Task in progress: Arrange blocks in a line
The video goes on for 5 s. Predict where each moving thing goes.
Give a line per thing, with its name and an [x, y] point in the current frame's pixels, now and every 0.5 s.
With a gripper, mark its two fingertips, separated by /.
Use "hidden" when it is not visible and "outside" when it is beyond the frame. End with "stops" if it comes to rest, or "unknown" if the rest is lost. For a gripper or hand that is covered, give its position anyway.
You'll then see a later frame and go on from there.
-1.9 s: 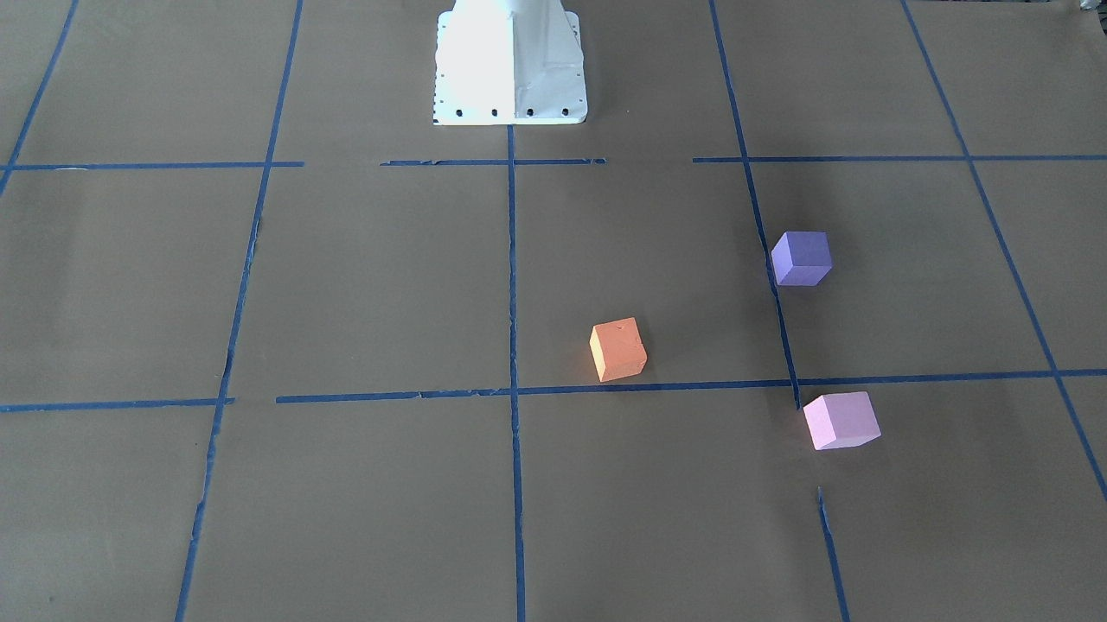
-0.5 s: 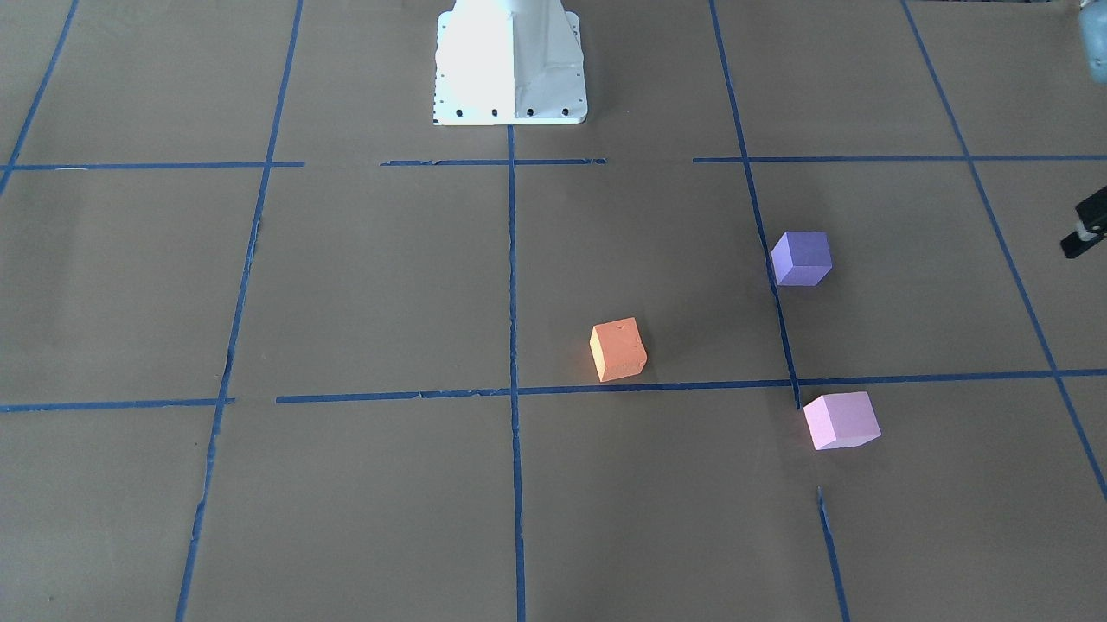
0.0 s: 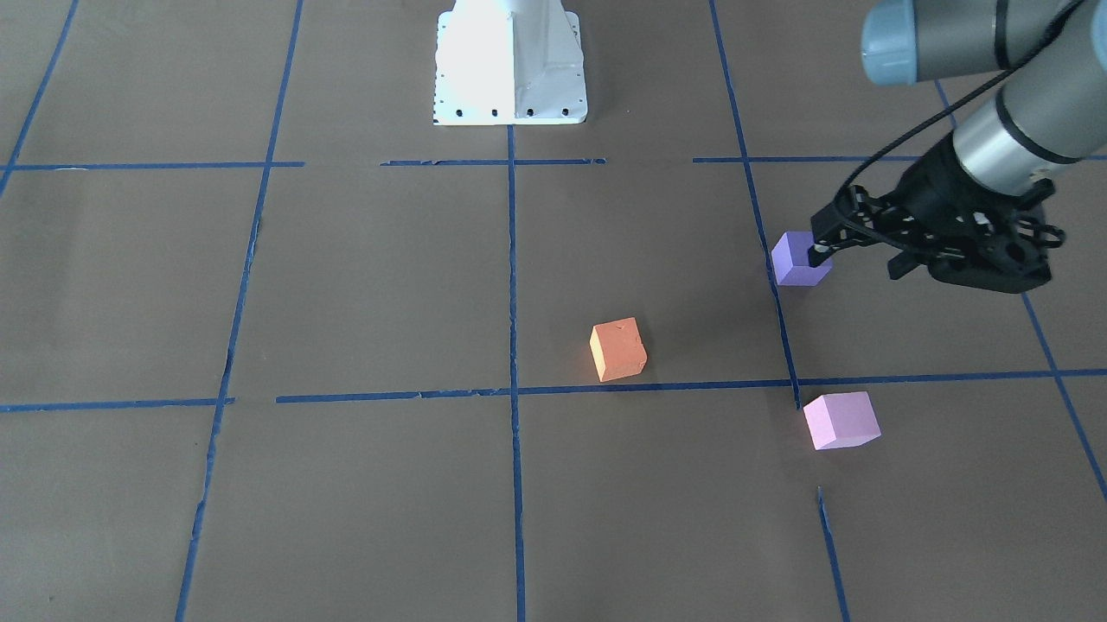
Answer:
orange block: [617, 349] [617, 349] [617, 349] [617, 349] [617, 349] [617, 349] [617, 349] [618, 349] [620, 350] [622, 353] [674, 317]
black robot gripper: [894, 273]/[969, 273] [771, 274]/[845, 274] [648, 276]/[721, 274] [592, 294]/[664, 292] [591, 327]/[661, 323] [589, 348]/[658, 343] [587, 351]/[655, 345] [589, 352]/[651, 346] [593, 353]/[648, 346] [596, 355]/[650, 348] [647, 314]/[703, 309]

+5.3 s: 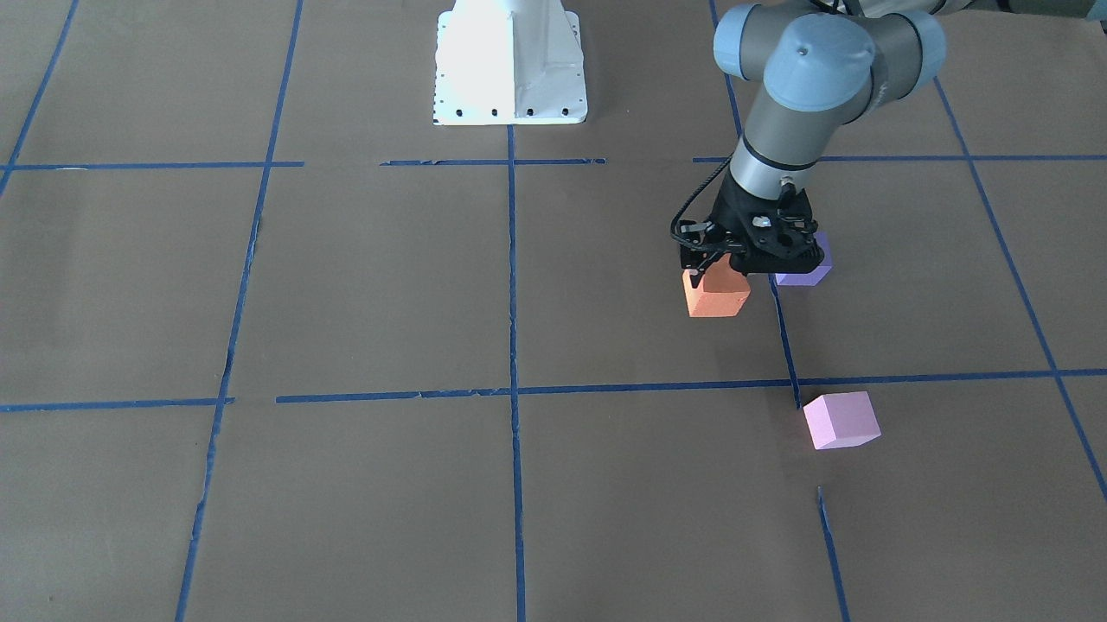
orange block: [716, 287] [745, 293] [784, 317] [823, 342] [829, 339] [833, 336] [826, 329] [819, 325] stops
black robot gripper: [688, 280]/[745, 276] [719, 285]/[774, 281] [759, 310]/[815, 307] [799, 337]/[856, 335] [805, 334]/[861, 332] [809, 331]/[864, 329] [801, 326]/[858, 324] [794, 322]/[856, 321] [789, 321]/[858, 320] outside outside

